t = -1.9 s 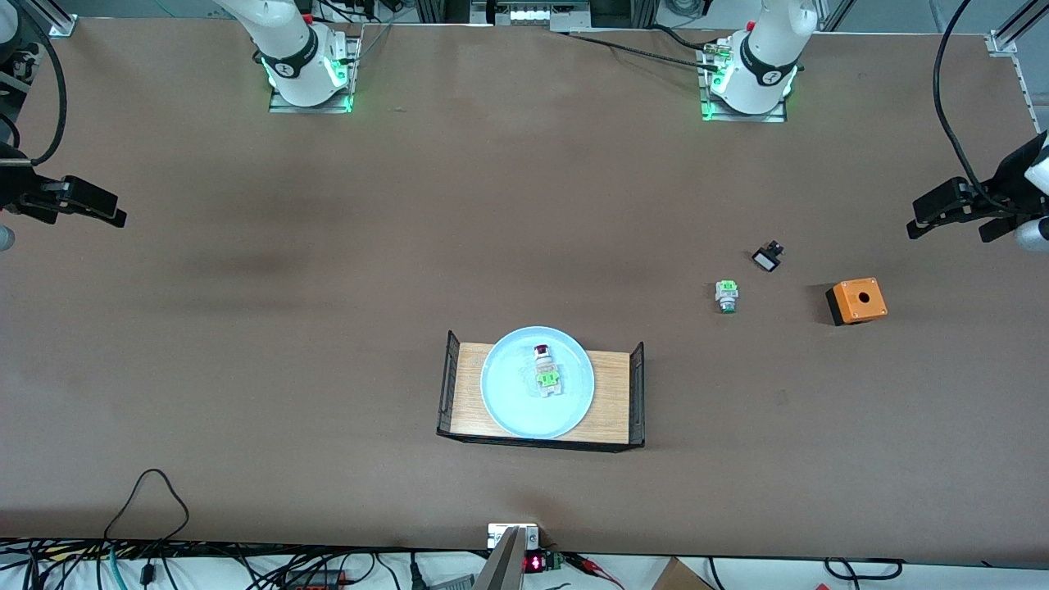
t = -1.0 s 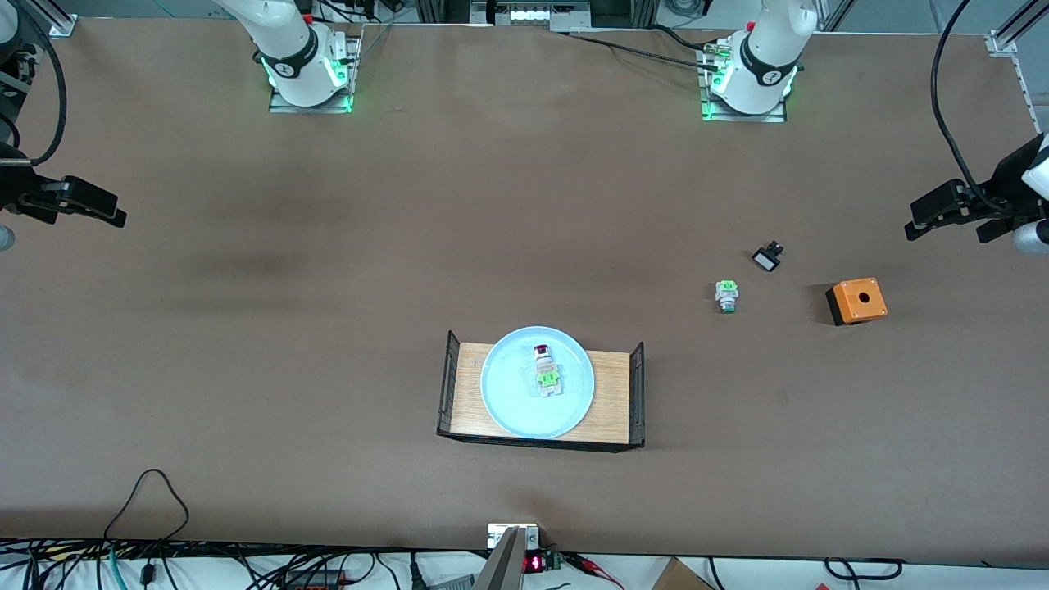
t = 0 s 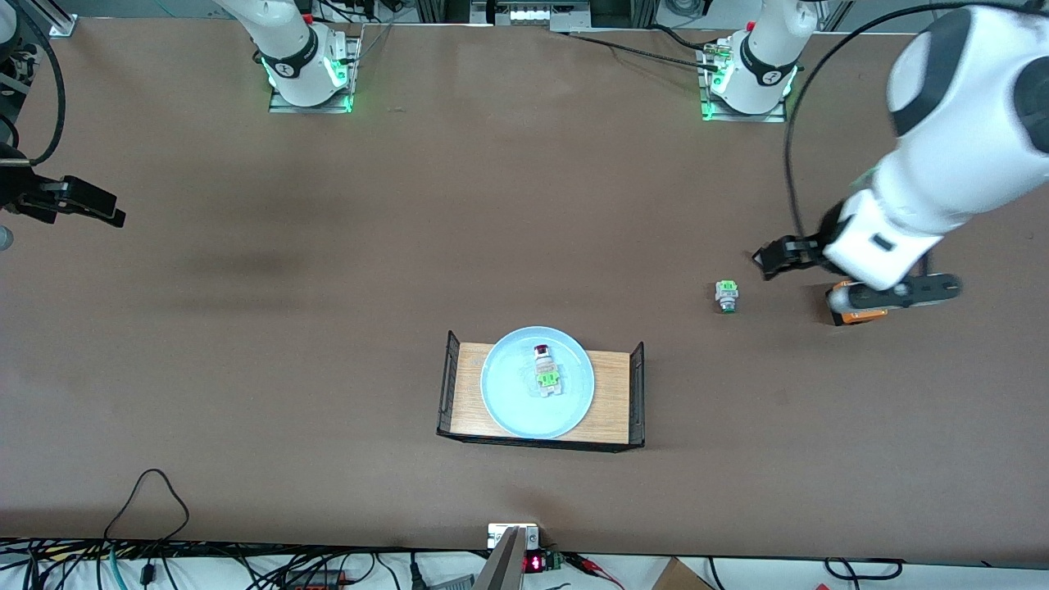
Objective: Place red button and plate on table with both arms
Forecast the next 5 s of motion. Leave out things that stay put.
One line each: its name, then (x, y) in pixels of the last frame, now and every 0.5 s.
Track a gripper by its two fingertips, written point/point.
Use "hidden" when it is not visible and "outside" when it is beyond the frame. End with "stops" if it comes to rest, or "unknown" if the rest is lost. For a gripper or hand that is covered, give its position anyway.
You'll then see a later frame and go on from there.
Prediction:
red button with white and green body: (546, 370) (546, 370) (546, 370) (546, 370) (546, 370) (546, 370) (546, 370) (546, 370) (547, 370) (567, 353) (628, 343)
robot's left gripper: (767, 274)/(827, 267) (694, 294)/(754, 287) (618, 334)/(673, 321) (561, 356)/(613, 338) (536, 370)/(586, 352) (526, 375)/(573, 357) (524, 383)/(568, 365) (531, 386)/(552, 377) (536, 386)/(557, 376) (557, 366)/(580, 356) (612, 347)/(637, 339)

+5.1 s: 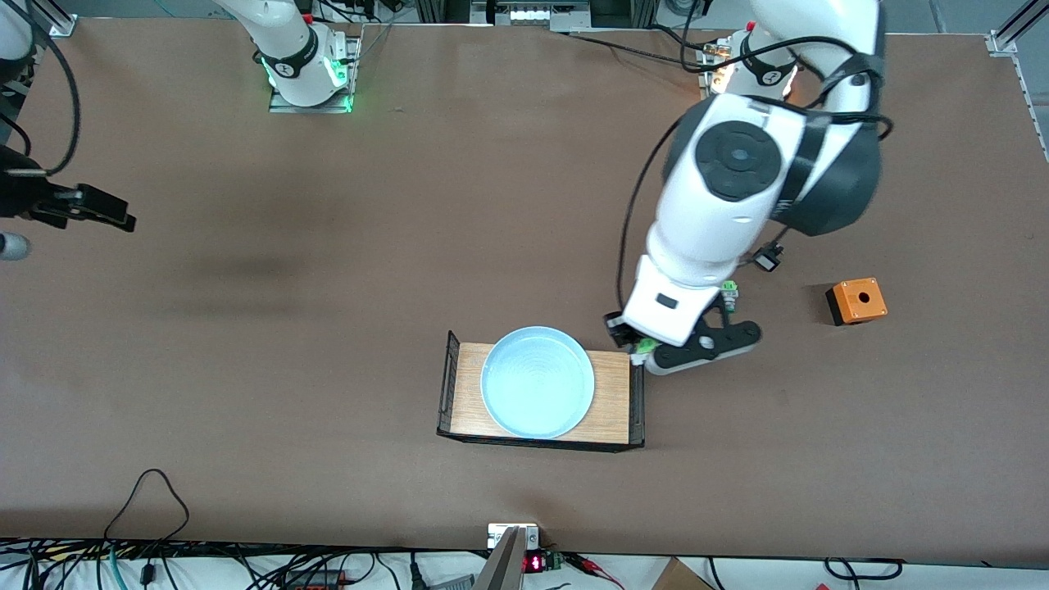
red button with white and green body: (643, 341) (714, 332) (785, 323) (811, 324) (821, 329) (806, 341) (791, 342) (784, 342) stops
robot's left gripper: (628, 347)/(654, 340) (708, 333)/(734, 329) (772, 333)/(798, 330) (805, 322)/(829, 321) (813, 340)/(836, 339) (796, 350)/(816, 348) (779, 353)/(798, 350) (776, 353)/(796, 350) (771, 359)/(813, 353) (798, 352)/(845, 347) (840, 310)/(895, 307)
robot's right gripper: (67, 222)/(130, 225) (101, 229)/(163, 231) (222, 211)/(273, 229) (319, 226)/(368, 247) (407, 241)/(447, 271) (454, 274)/(485, 310) (468, 304)/(495, 339) (483, 315)/(508, 349) (484, 321)/(509, 355) (490, 331)/(507, 354) (503, 337)/(507, 343)

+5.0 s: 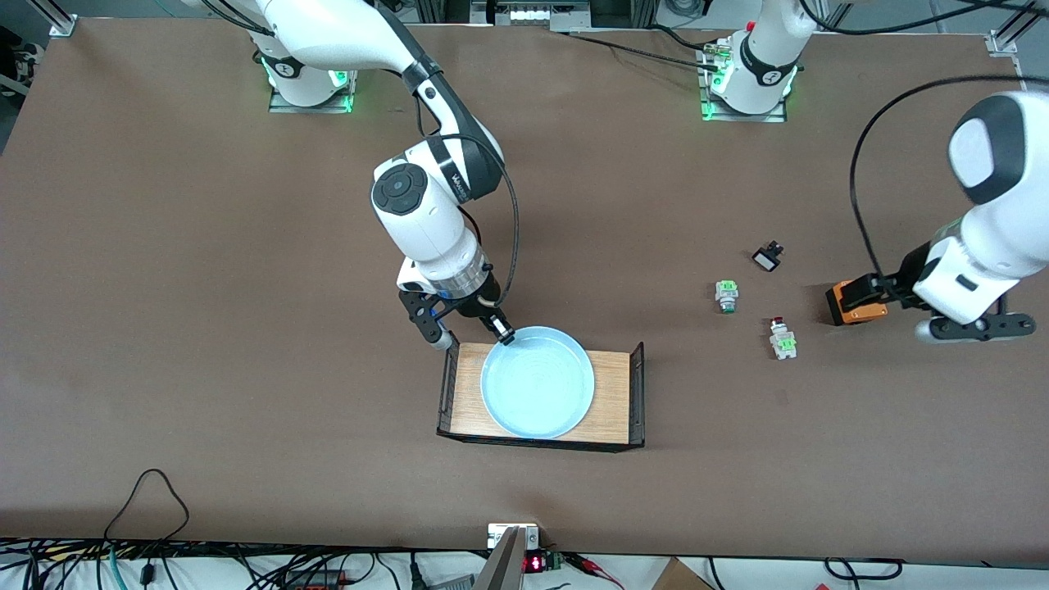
light blue plate: (538, 382) (546, 380) (556, 351) (526, 350) (498, 366) (423, 351) (341, 315) (271, 277) (270, 264) (283, 257) (286, 256)
robot's left gripper: (843, 308)/(898, 304) (879, 275)/(941, 272) (901, 262)/(967, 260) (909, 252)/(978, 254) (908, 230)/(979, 234) (909, 212)/(977, 214) (907, 208)/(975, 209) stops
robot's right gripper: (503, 337)/(508, 342) (513, 339)/(514, 340) (519, 309)/(520, 310) (481, 306)/(482, 307) (457, 321)/(458, 321) (380, 315)/(381, 315) (277, 288)/(278, 288) (209, 268)/(210, 268) (219, 260)/(220, 260) (232, 251)/(233, 251) (237, 254)/(239, 254)

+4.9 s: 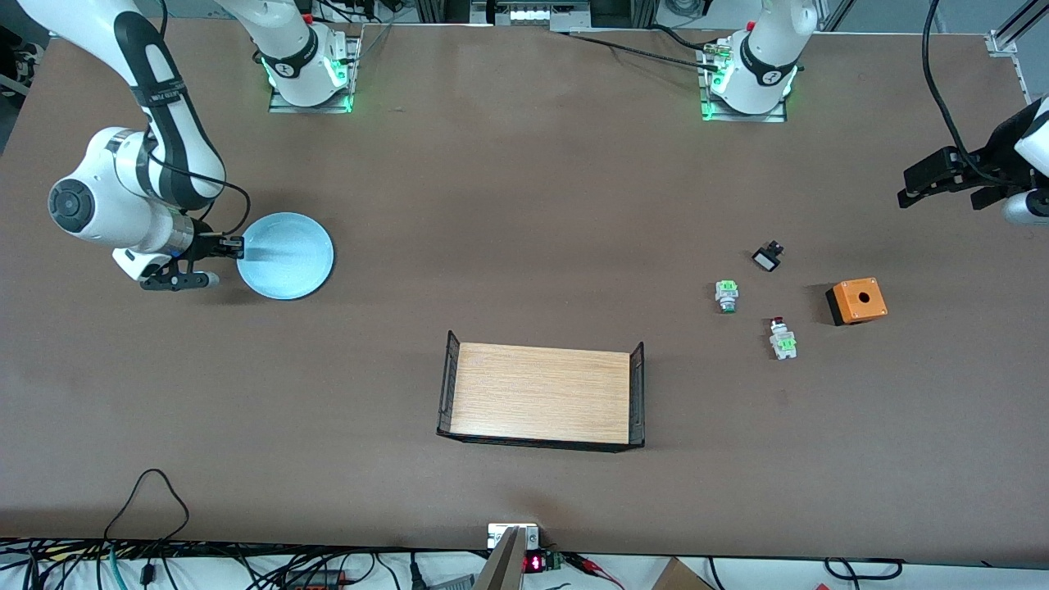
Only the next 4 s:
robot's right gripper: (237, 254)/(238, 254) (224, 252)/(247, 251) (220, 254)/(263, 254) (185, 254)/(236, 252) (111, 254)/(172, 257) (50, 217)/(114, 226) (57, 233)/(119, 241) (50, 220)/(114, 227) (50, 220)/(115, 227)

